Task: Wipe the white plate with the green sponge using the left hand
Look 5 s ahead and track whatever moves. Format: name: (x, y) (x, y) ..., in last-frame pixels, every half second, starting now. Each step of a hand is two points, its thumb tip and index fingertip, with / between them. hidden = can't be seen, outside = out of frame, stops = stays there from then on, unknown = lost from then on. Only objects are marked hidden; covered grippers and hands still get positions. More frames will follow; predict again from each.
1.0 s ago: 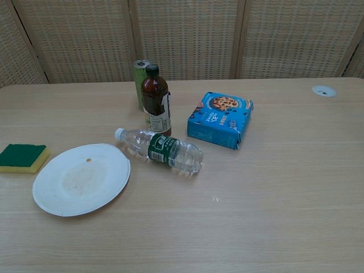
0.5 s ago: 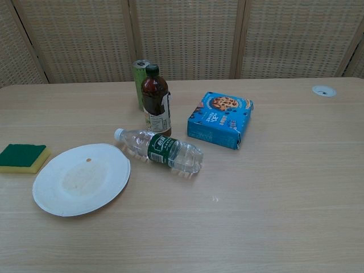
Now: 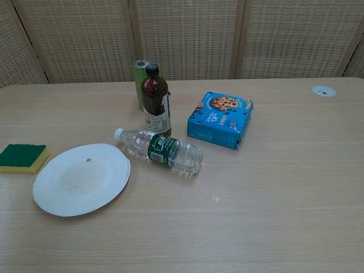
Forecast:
green and yellow sponge: (22, 159) (22, 159) (22, 159) (19, 150) (47, 136) (74, 147) (89, 151) (88, 152) (92, 139) (92, 157) (96, 135)
left robot hand: outside (13, 166)/(38, 129) (22, 171)/(42, 143) (24, 163)/(37, 137) (53, 150)/(65, 121) (82, 155)/(87, 127) (97, 158)/(99, 131) (98, 157)/(99, 131) (102, 144)/(101, 117) (102, 163)/(102, 138) (106, 140)/(105, 114)

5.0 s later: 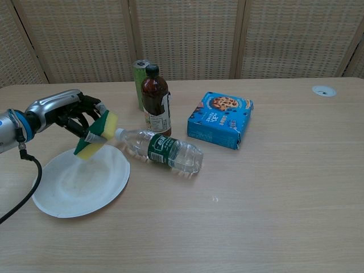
green and yellow sponge: (96, 135) (99, 154) (101, 140) (107, 150) (105, 139) (103, 148) (99, 141) (94, 147) (79, 129) (26, 128) (24, 147)
white paper plate: (81, 181) (79, 181) (83, 180) (84, 181) (84, 179) (84, 179) (85, 178) stops
left robot hand: (106, 140)/(105, 114) (110, 161)/(109, 136) (112, 146)/(111, 121) (118, 154)/(116, 131) (115, 143)/(113, 120) (114, 152)/(111, 129) (110, 145)/(107, 121) (105, 150)/(102, 127) (90, 134)/(88, 110) (36, 136)/(42, 107) (19, 156)/(36, 113)

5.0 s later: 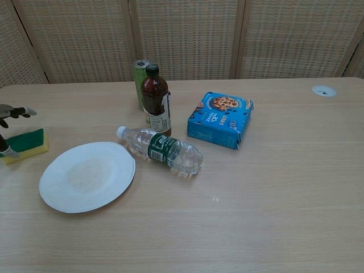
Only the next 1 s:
left robot hand: (19, 156)/(36, 113) (5, 120)/(12, 70) outside

